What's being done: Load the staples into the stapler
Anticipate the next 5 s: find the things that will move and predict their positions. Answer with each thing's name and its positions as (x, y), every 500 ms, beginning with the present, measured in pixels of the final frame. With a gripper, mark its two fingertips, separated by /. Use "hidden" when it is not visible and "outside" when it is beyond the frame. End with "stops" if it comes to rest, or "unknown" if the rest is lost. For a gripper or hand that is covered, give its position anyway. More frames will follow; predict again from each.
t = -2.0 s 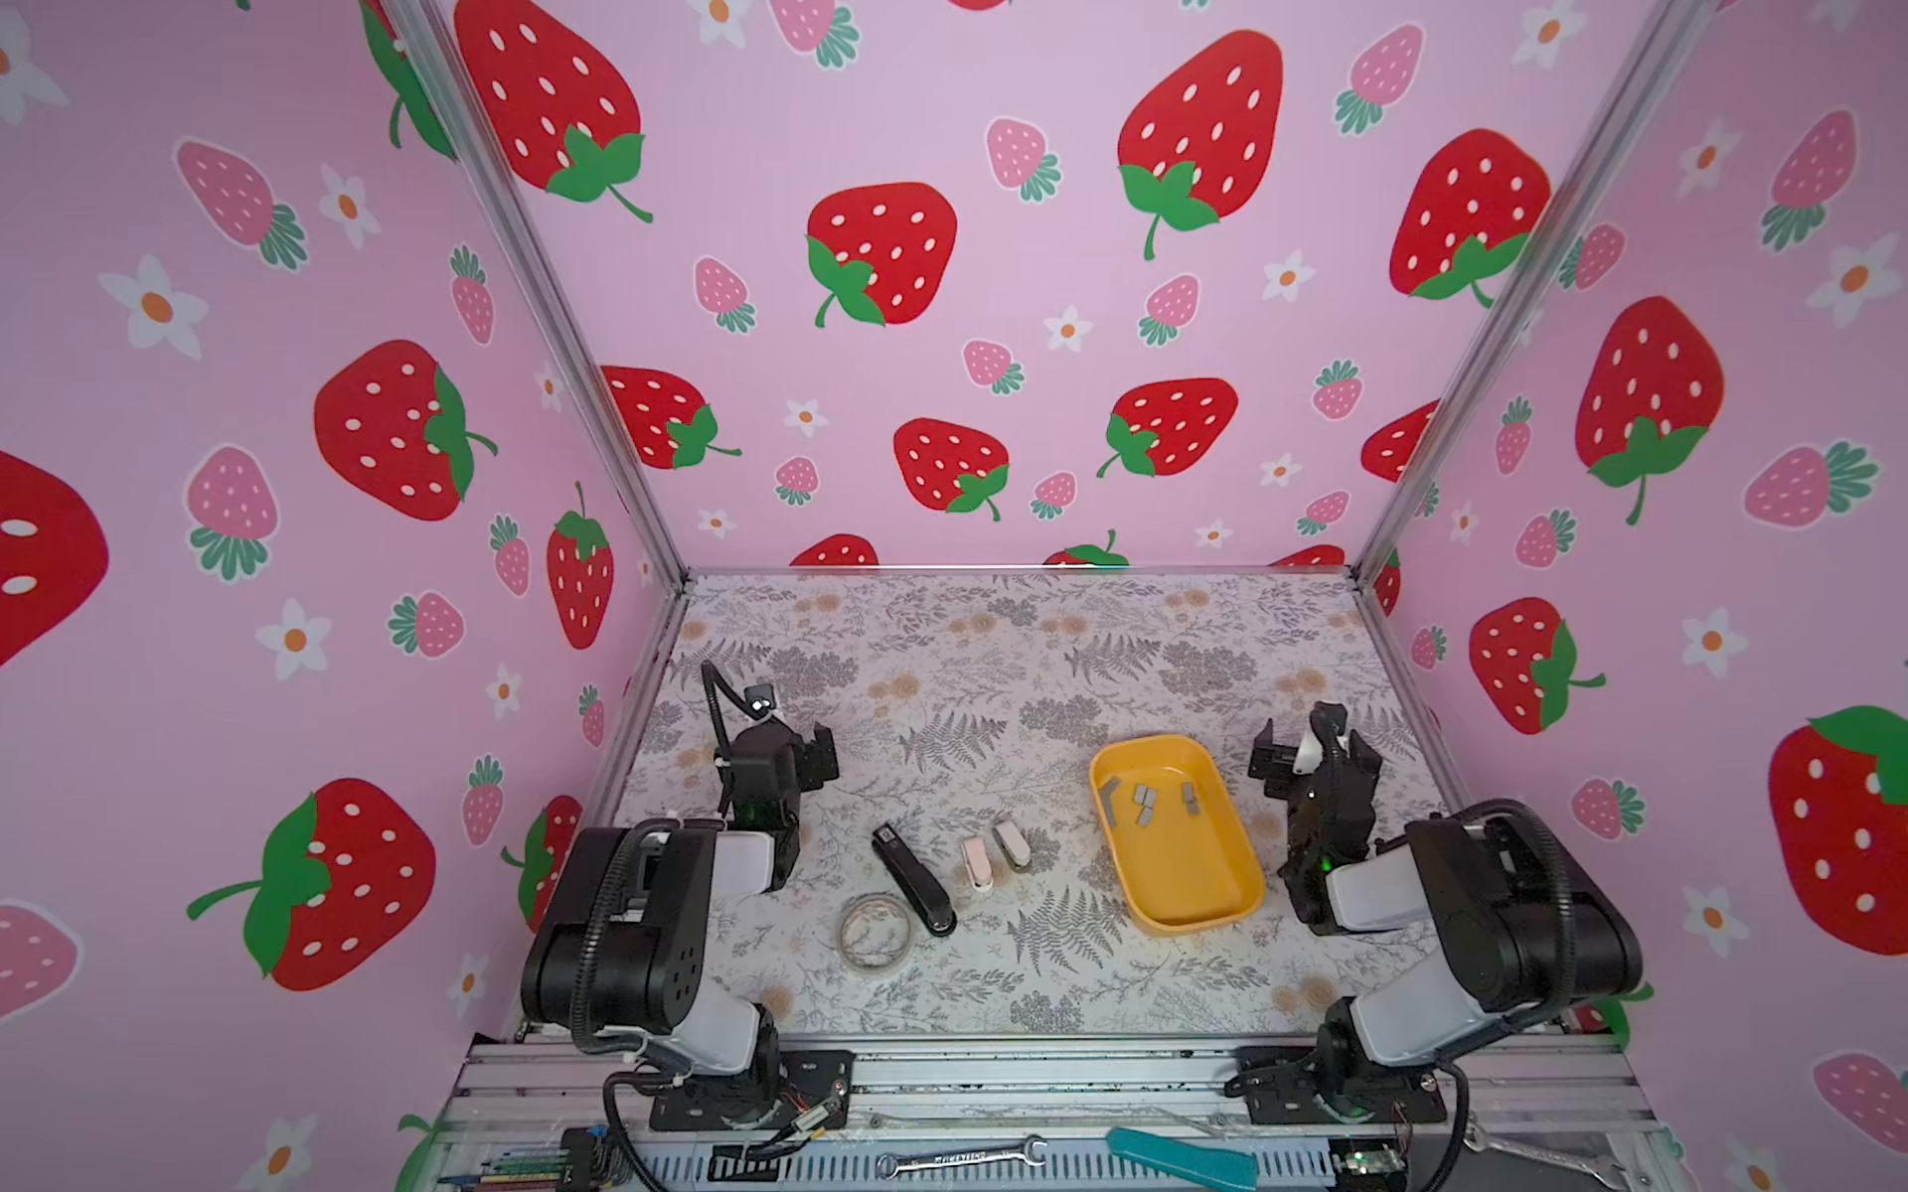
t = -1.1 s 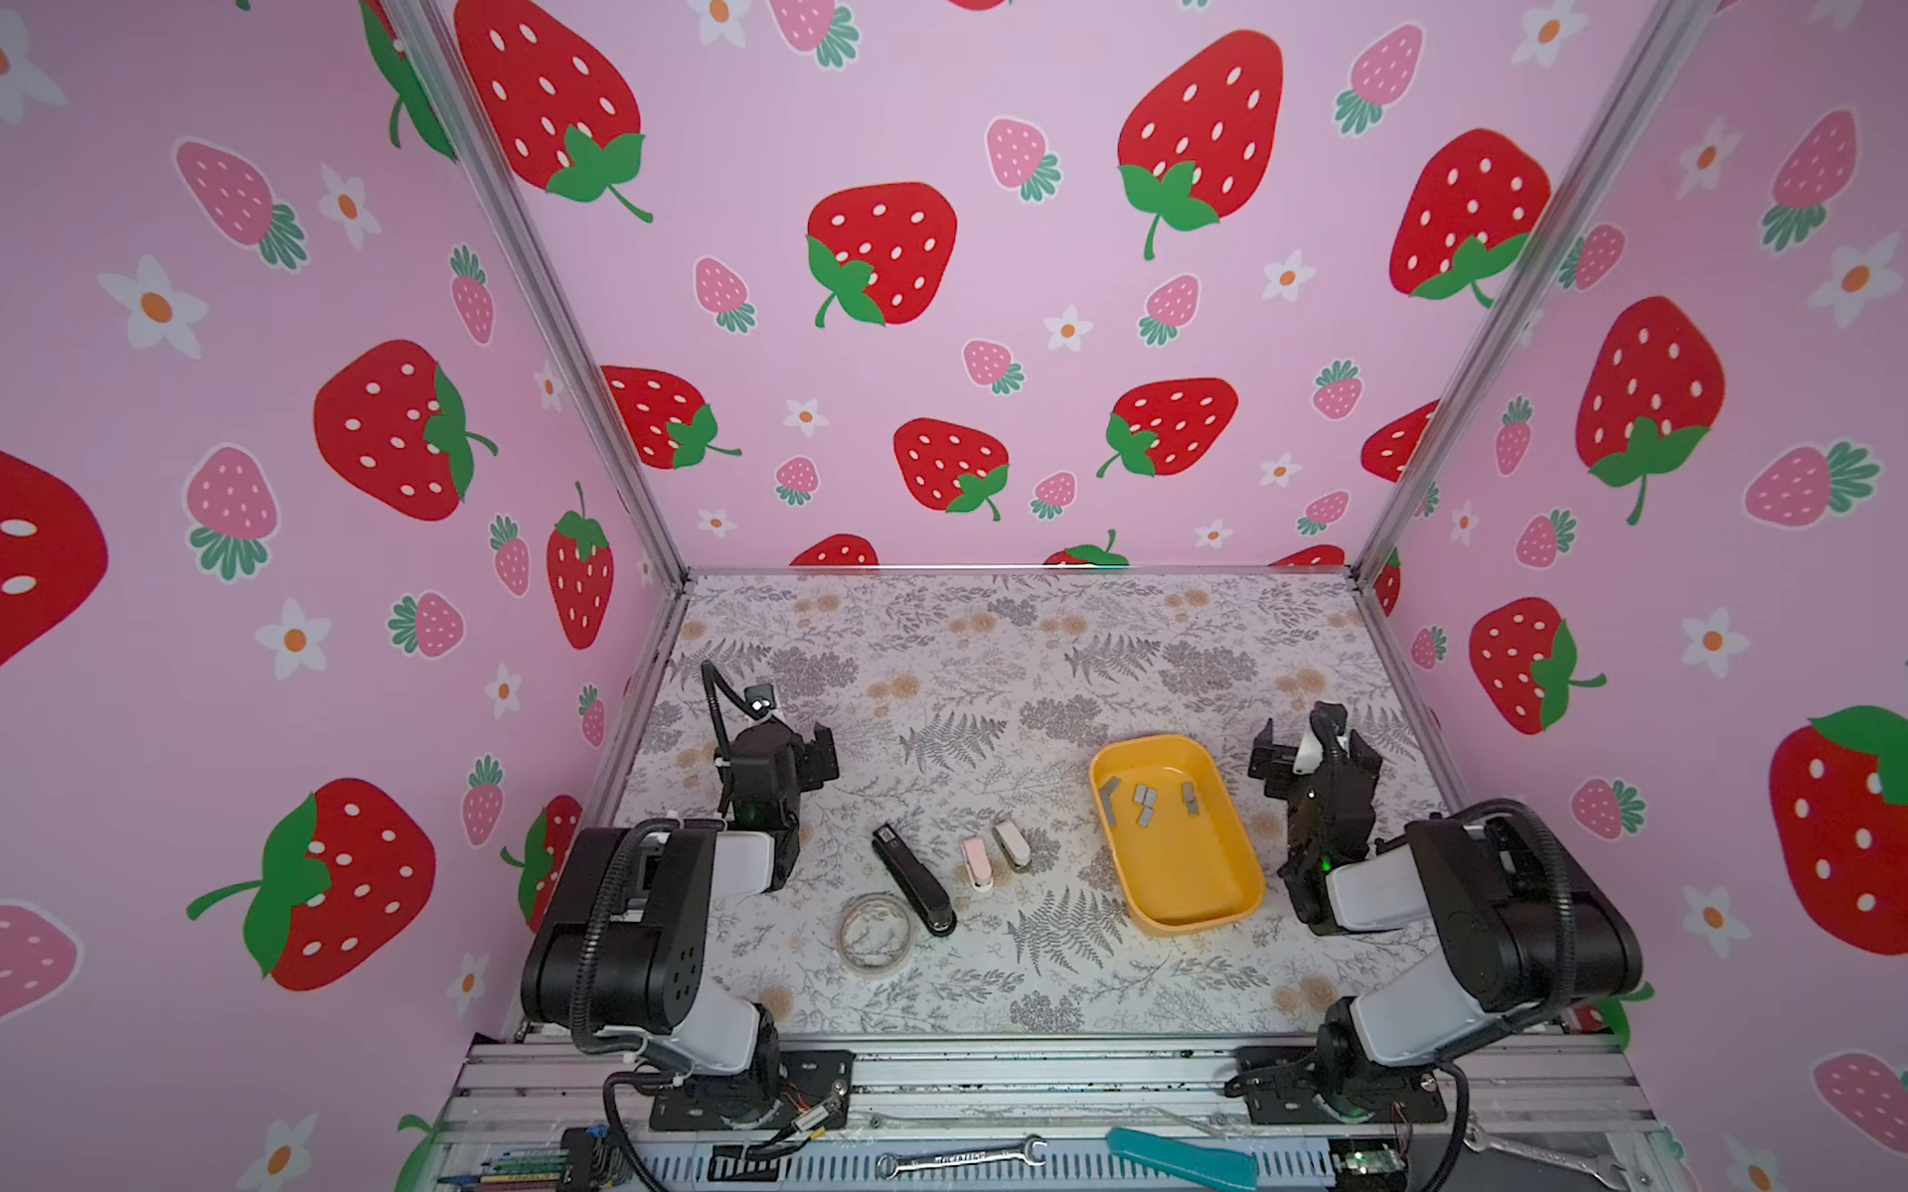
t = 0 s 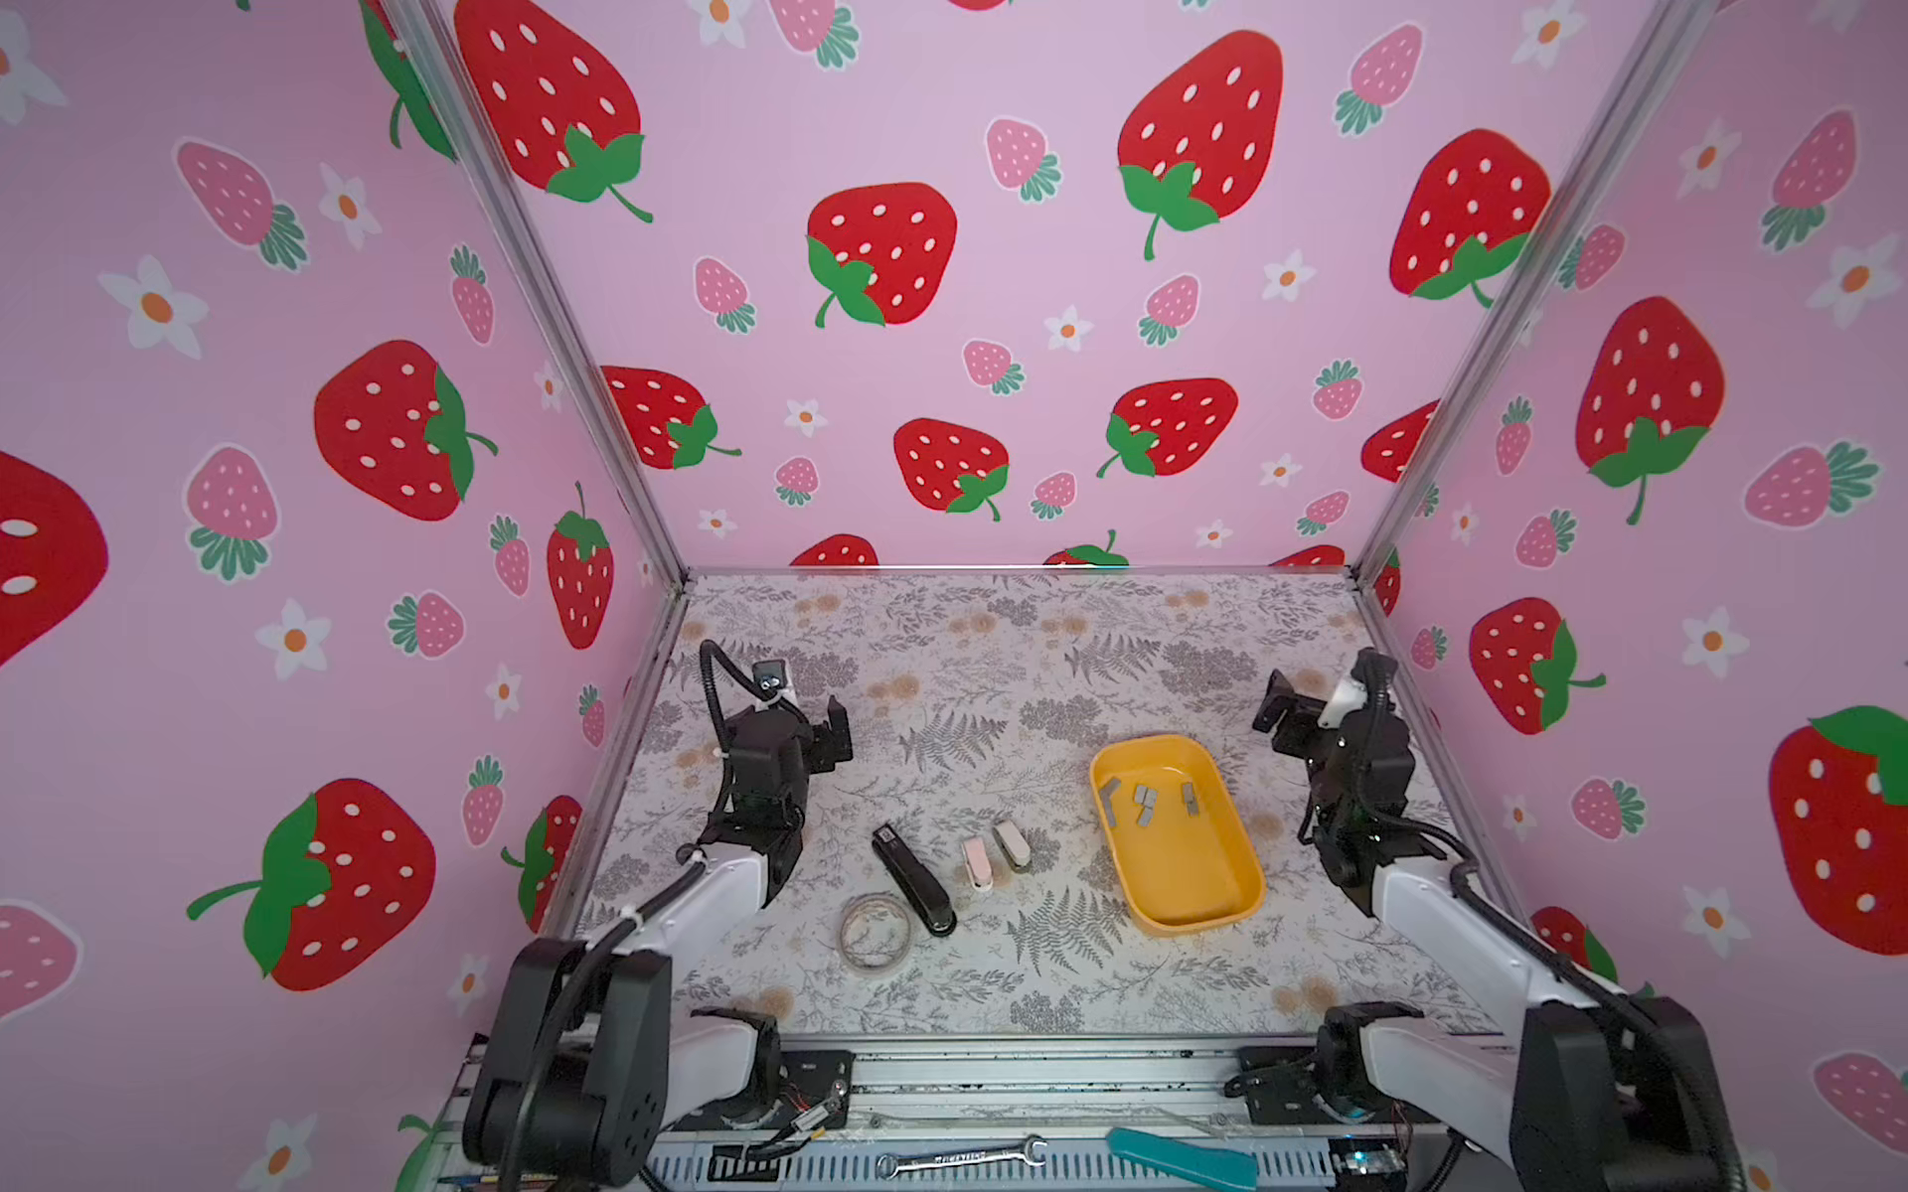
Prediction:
left gripper: (748, 703)/(838, 700) (775, 614)/(850, 596) (826, 569)/(870, 539) (938, 700)/(991, 713) (984, 777)/(1031, 796) (988, 819)/(1030, 827) (991, 844)/(1029, 845) (992, 846)/(1029, 841) (996, 846)/(1025, 840) stops
right gripper: (1276, 670)/(1368, 688) (1273, 721)/(1356, 745) (1267, 724)/(1348, 748) (1274, 721)/(1354, 743) (1274, 722)/(1351, 733) (1264, 729)/(1340, 731) stops

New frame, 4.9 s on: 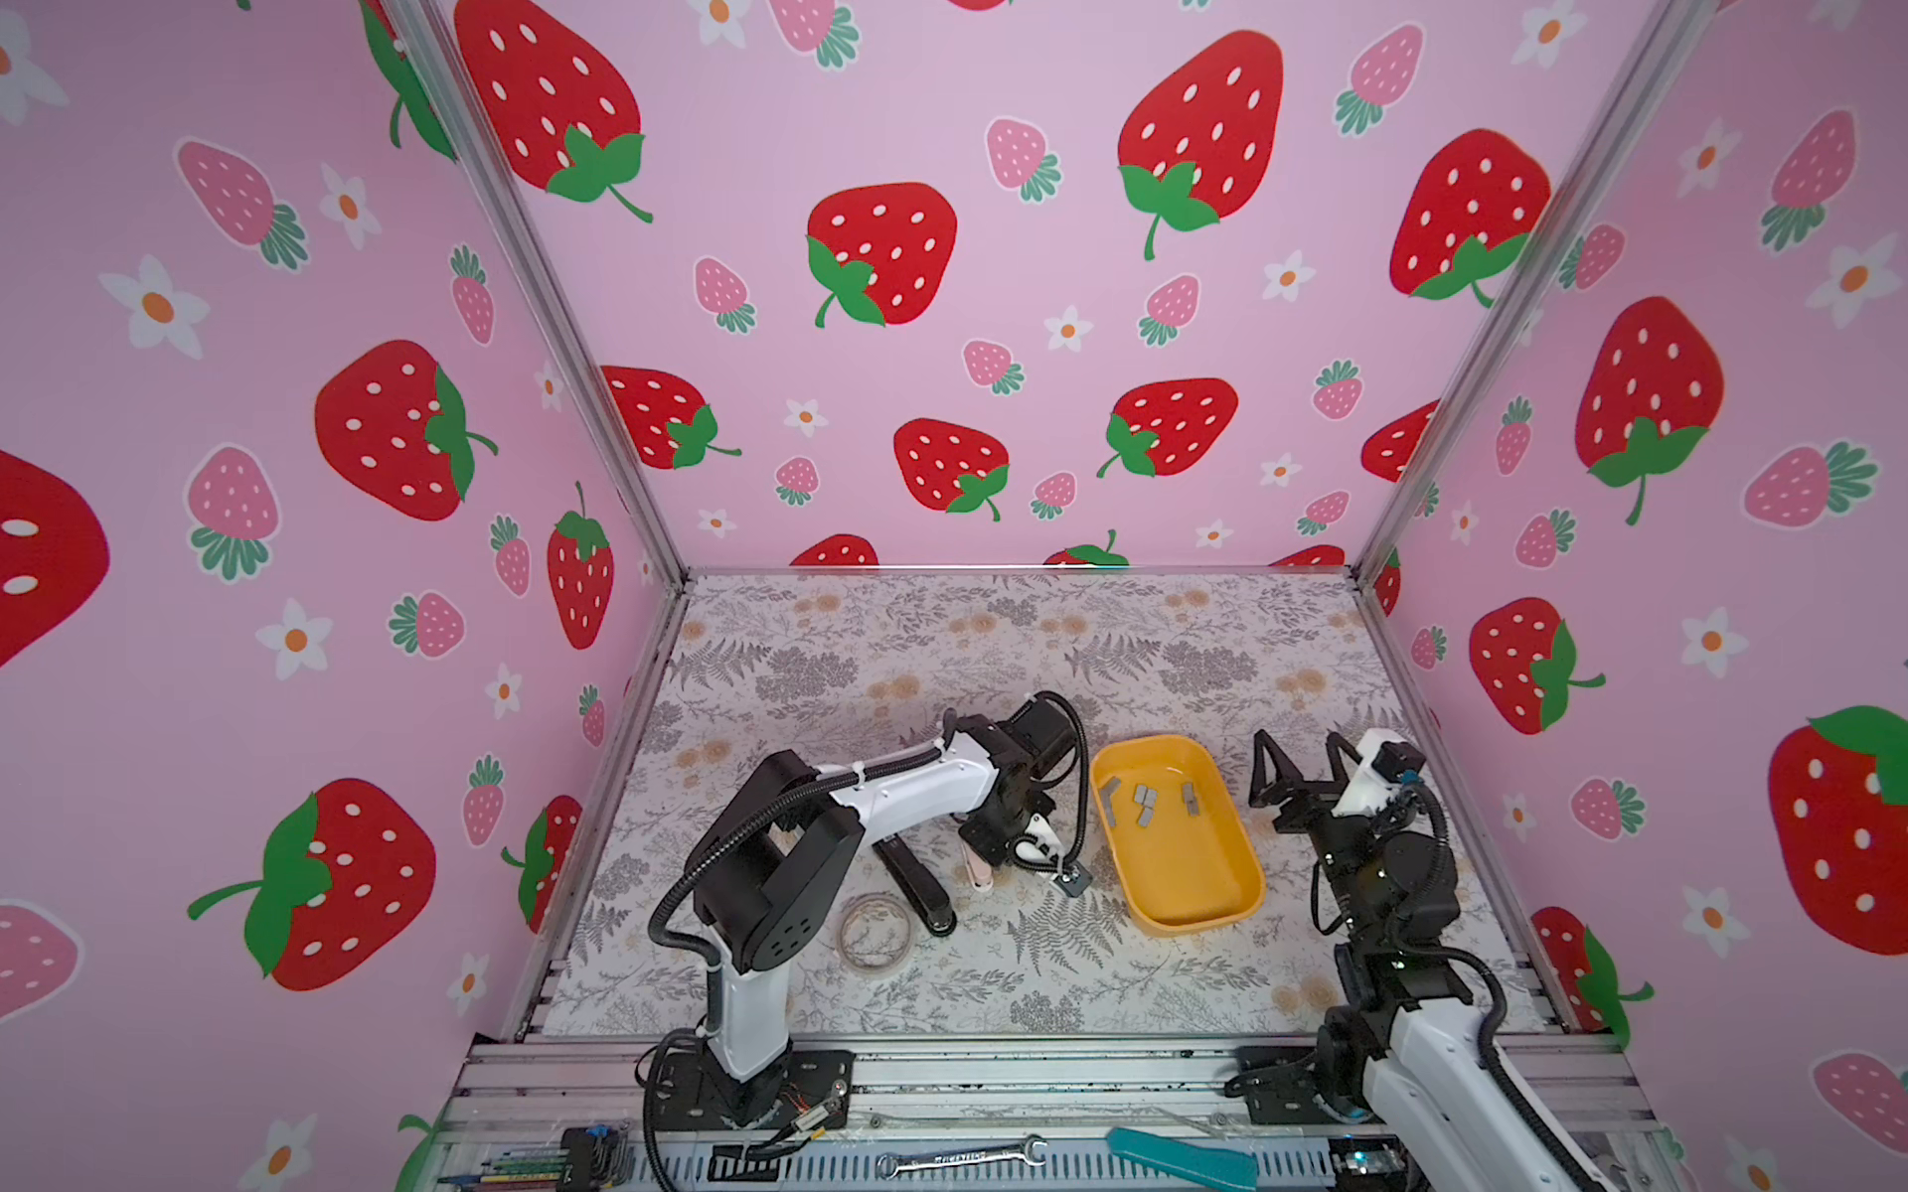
beige mini stapler: hidden hidden hidden hidden (1011, 793) (1025, 784) (1039, 773) stops
left gripper: (999, 846)/(1022, 840) (1017, 785)/(1043, 783) (1026, 753)/(1052, 755) (1019, 766)/(1044, 772) (1012, 778)/(1036, 789) (1025, 775)/(1046, 790) (1039, 761)/(1059, 777) stops
right gripper: (1261, 730)/(1333, 730) (1257, 732)/(1329, 734) (1230, 733)/(1299, 732) (1167, 733)/(1229, 722) (1104, 733)/(1159, 711) (1081, 745)/(1128, 721) (1075, 755)/(1116, 732) (1067, 746)/(1105, 726) (1064, 742)/(1095, 724) (1061, 746)/(1089, 728) (1072, 756)/(1108, 732)

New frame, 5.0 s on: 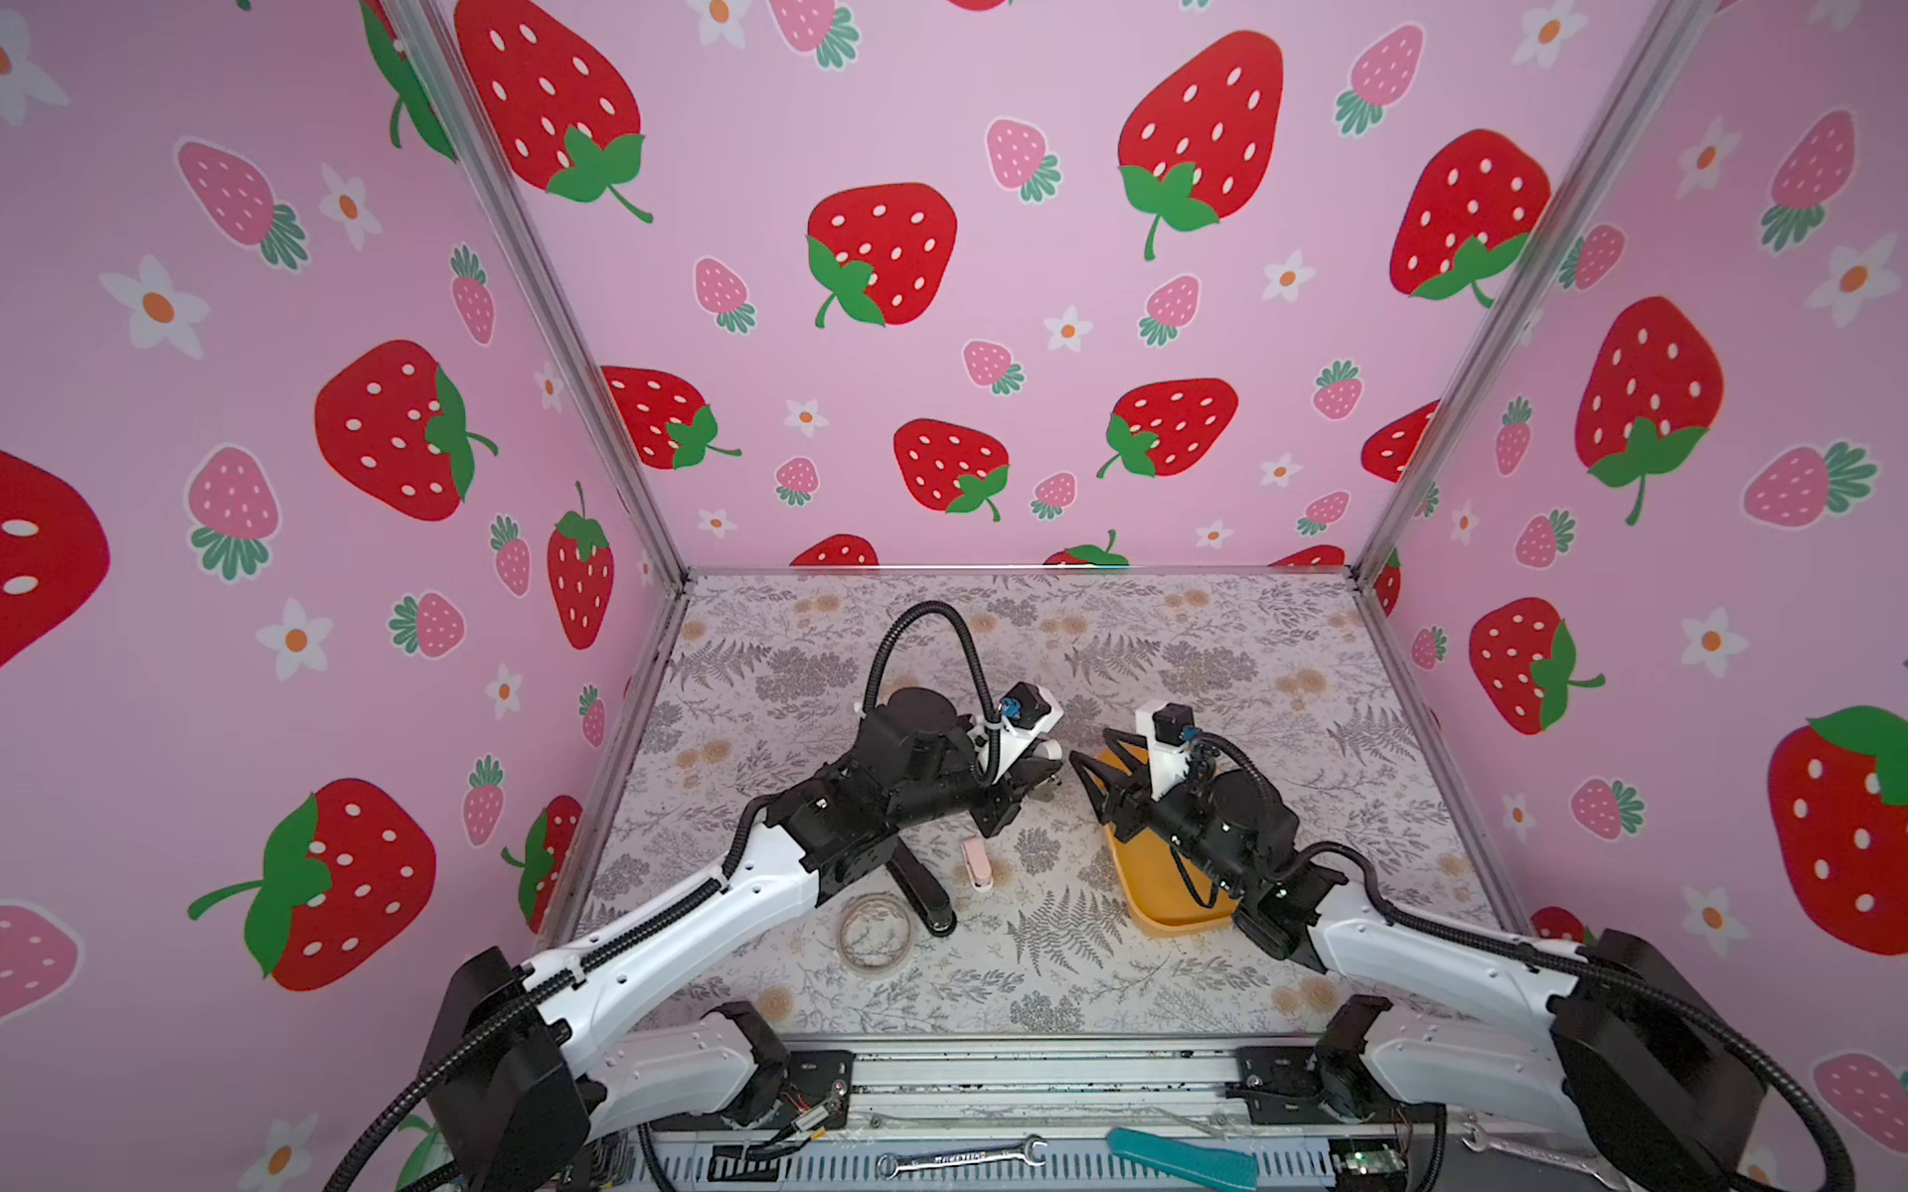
beige mini stapler: (1035, 760) (1032, 785) (1038, 812) (1045, 834) (1051, 839) (1063, 838) (1047, 778) (1033, 742) (1022, 781) hidden hidden
left gripper: (1037, 748)/(1058, 769) (1042, 773)/(1058, 799) (1050, 798)/(1063, 827) (1055, 821)/(1064, 851) (1050, 825)/(1058, 859) (1034, 818)/(1045, 866) (903, 806)/(949, 825) (819, 808)/(888, 805) stops
right gripper: (1070, 751)/(1106, 730) (1093, 823)/(1141, 760) (1075, 880)/(1105, 793) (1049, 896)/(1063, 816) (1035, 886)/(1059, 828) (1036, 866)/(1066, 827) (1020, 795)/(1052, 768) (1007, 750)/(1039, 736) (1003, 788)/(1032, 779) (1014, 818)/(1040, 809) (1020, 837)/(1046, 828)

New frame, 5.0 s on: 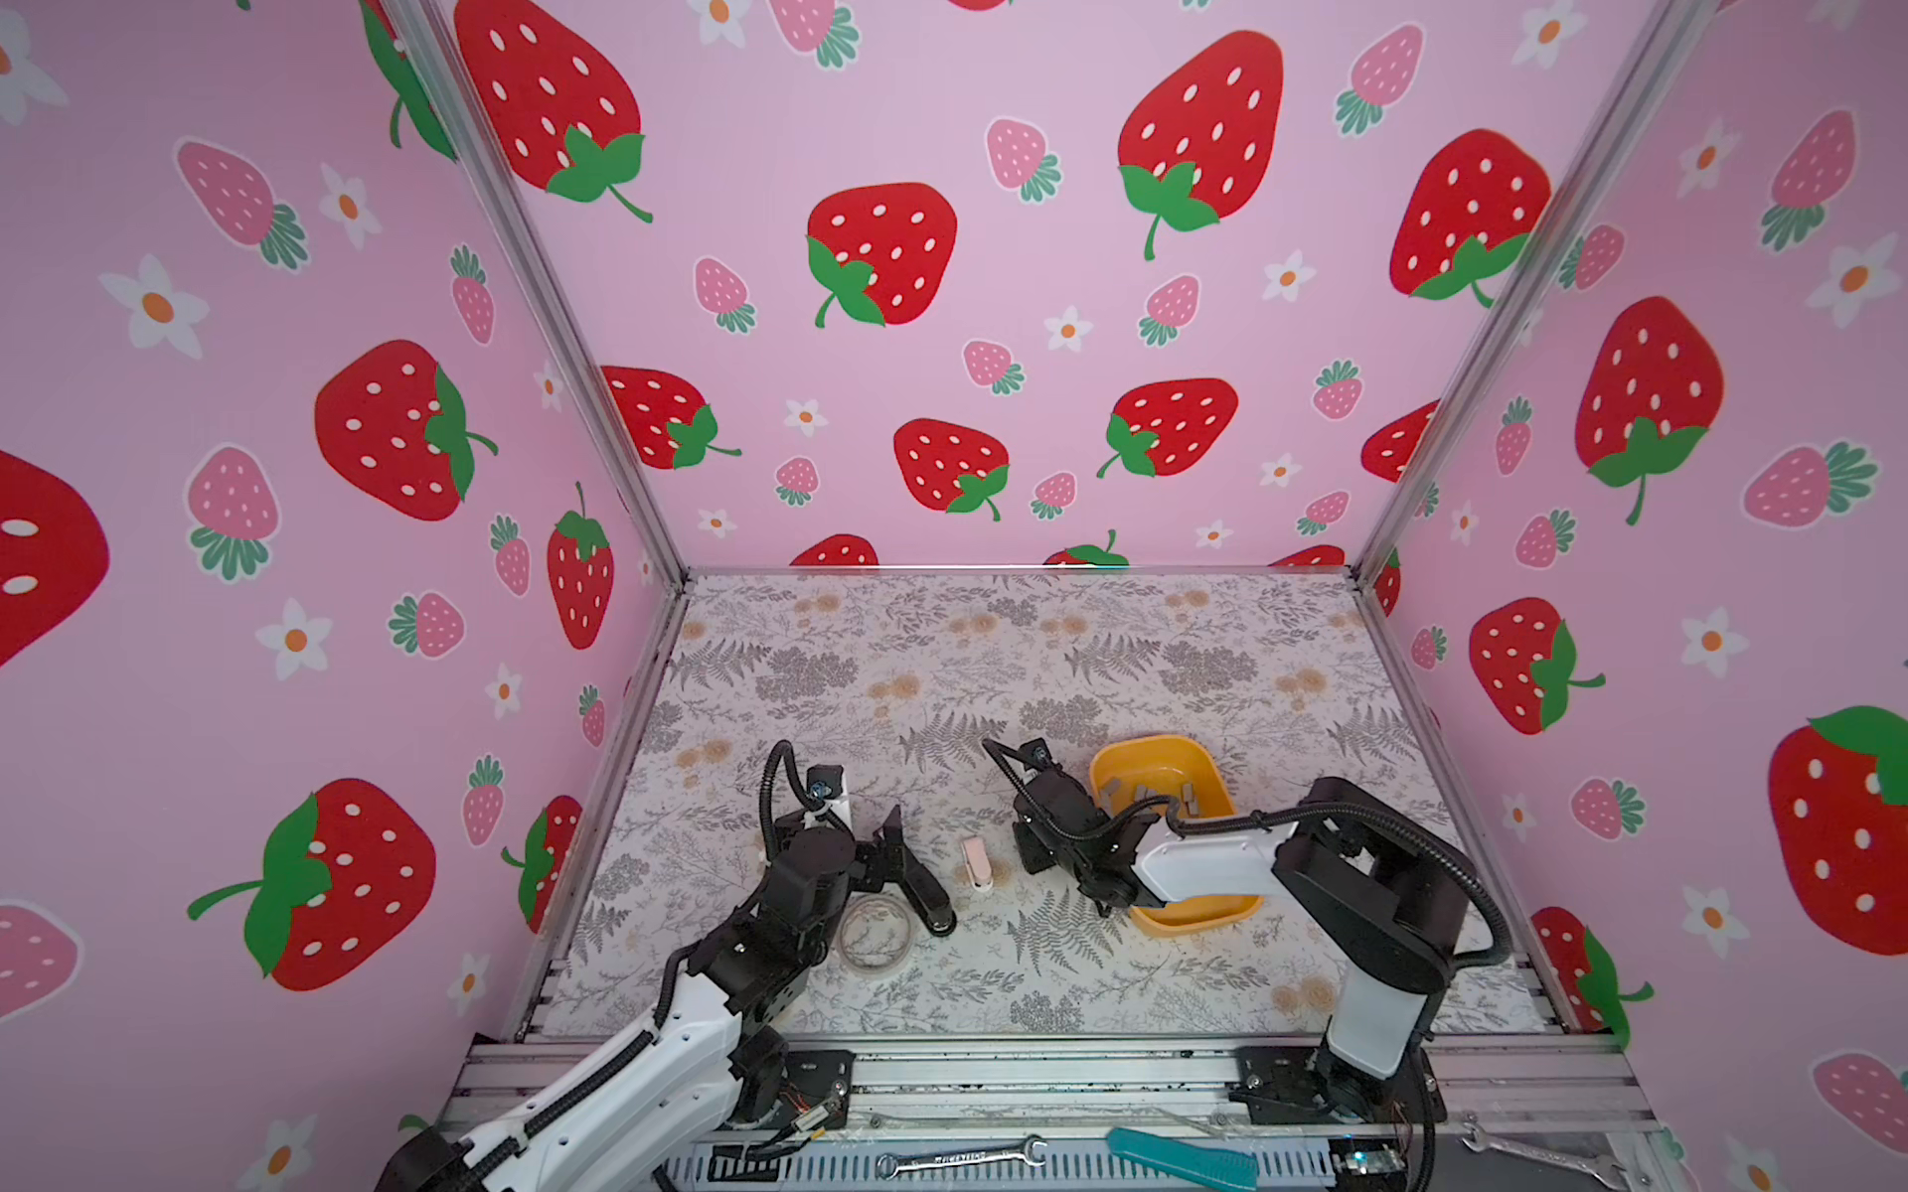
left gripper: (826, 805)/(897, 805) (823, 805)/(897, 805) (830, 778)/(905, 778) (915, 660)/(990, 660) (936, 699)/(1003, 701) (940, 787)/(997, 790) (944, 846)/(994, 843) (952, 863)/(996, 857) (961, 864)/(997, 858) stops
right gripper: (1020, 837)/(1046, 828) (1012, 832)/(1051, 819) (1037, 734)/(1095, 721) (1094, 747)/(1159, 735) (1156, 763)/(1225, 751) (1184, 766)/(1254, 754) (1185, 766)/(1255, 754) (1184, 766)/(1255, 754) (1184, 766)/(1255, 754) (1184, 766)/(1255, 754) (1159, 779)/(1222, 764)

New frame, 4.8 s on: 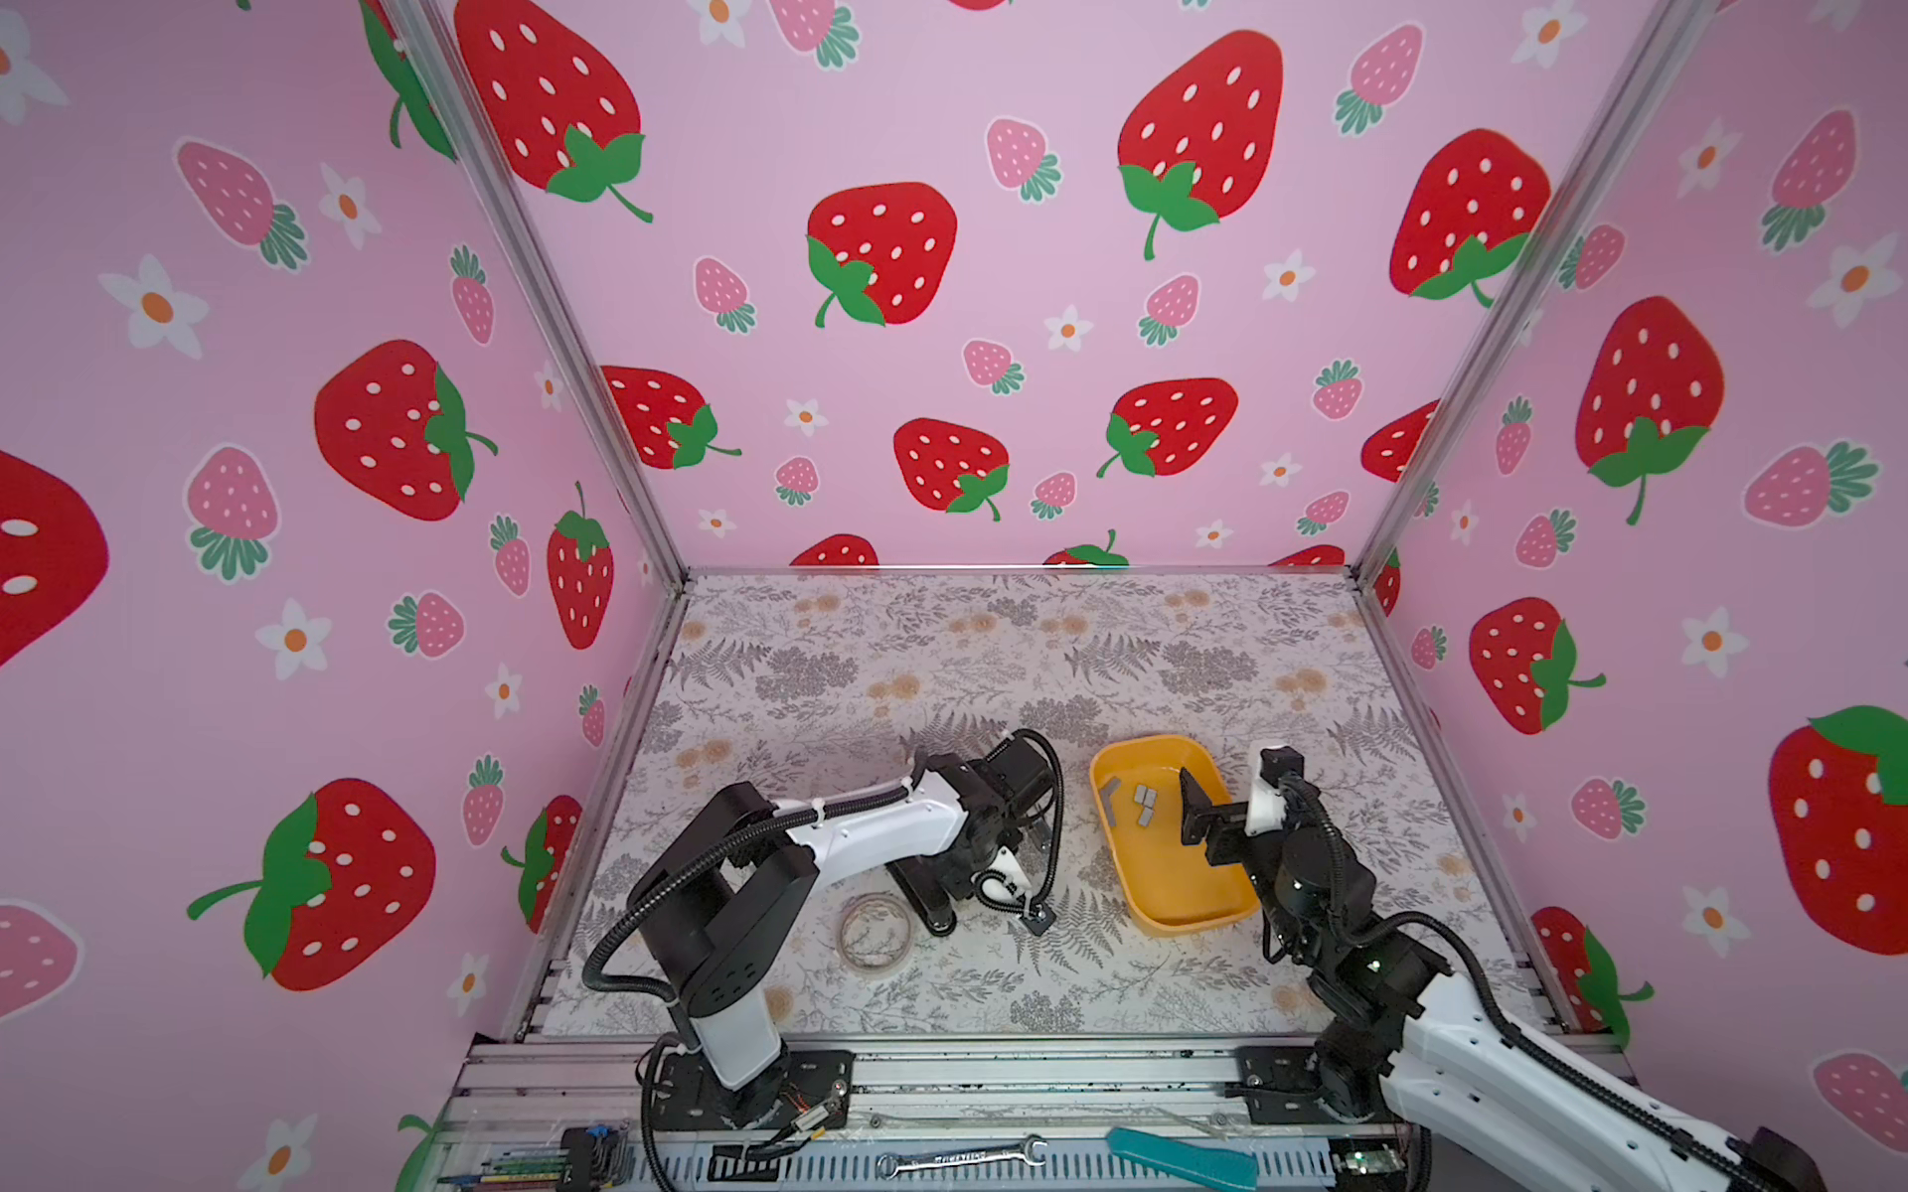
left gripper: (966, 864)/(990, 858) (972, 860)/(996, 854) (978, 840)/(1002, 836) (983, 813)/(1007, 808) (993, 812)/(1015, 804) (997, 814)/(1018, 805) (999, 814)/(1020, 805) (1002, 814)/(1022, 805) (1006, 811)/(1025, 800) (1012, 808)/(1030, 791) (1022, 802)/(1038, 783)
right gripper: (1184, 766)/(1255, 754) (1122, 800)/(1172, 779) (1102, 811)/(1140, 787) (1140, 796)/(1174, 774) (1102, 806)/(1132, 781) (1079, 805)/(1102, 780) (1067, 799)/(1082, 775) (1058, 793)/(1070, 772) stops

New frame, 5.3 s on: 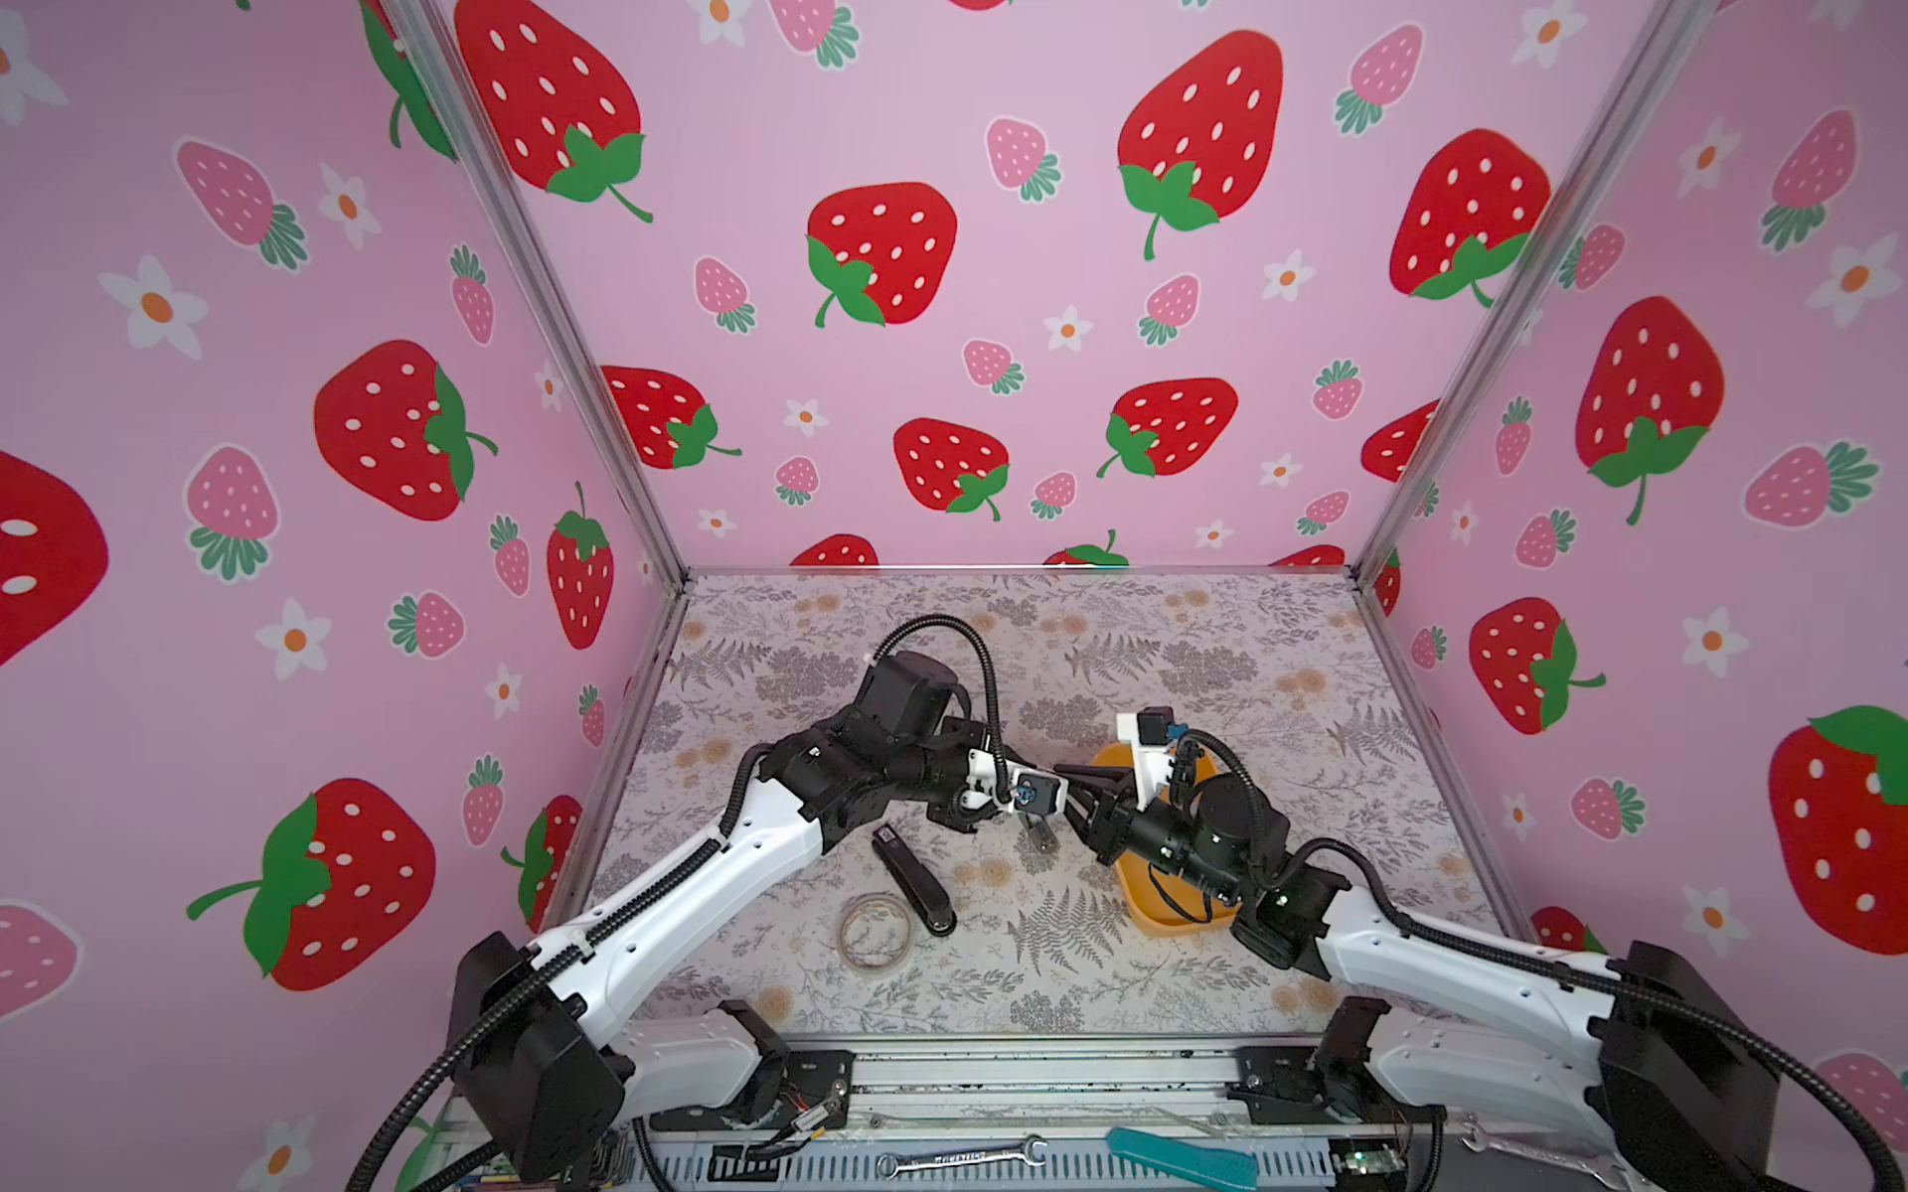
pink mini stapler: (1035, 790) (1036, 790) (1037, 790) (1037, 799) (1033, 799) (1031, 797) (1029, 794) (1031, 793) (1037, 811) (1037, 837) (1040, 845)
left gripper: (1029, 799)/(1043, 778) (1033, 800)/(1046, 778) (1037, 802)/(1049, 778) (1034, 811)/(1046, 787) (1032, 811)/(1044, 787) (1032, 809)/(1043, 785) (1034, 806)/(1043, 782) (1035, 805)/(1043, 781) (1035, 822)/(1046, 799) (1029, 846)/(1043, 825) (1026, 849)/(1041, 828)
right gripper: (1049, 784)/(1055, 766) (1058, 773)/(1076, 757) (1067, 763)/(1097, 748) (1107, 789)/(1124, 771) (1066, 785)/(1079, 770) (1050, 786)/(1061, 770) (1052, 789)/(1061, 771) (1100, 790)/(1136, 766) (1058, 876)/(1088, 808) (1017, 867)/(1046, 799) (1027, 867)/(1052, 820)

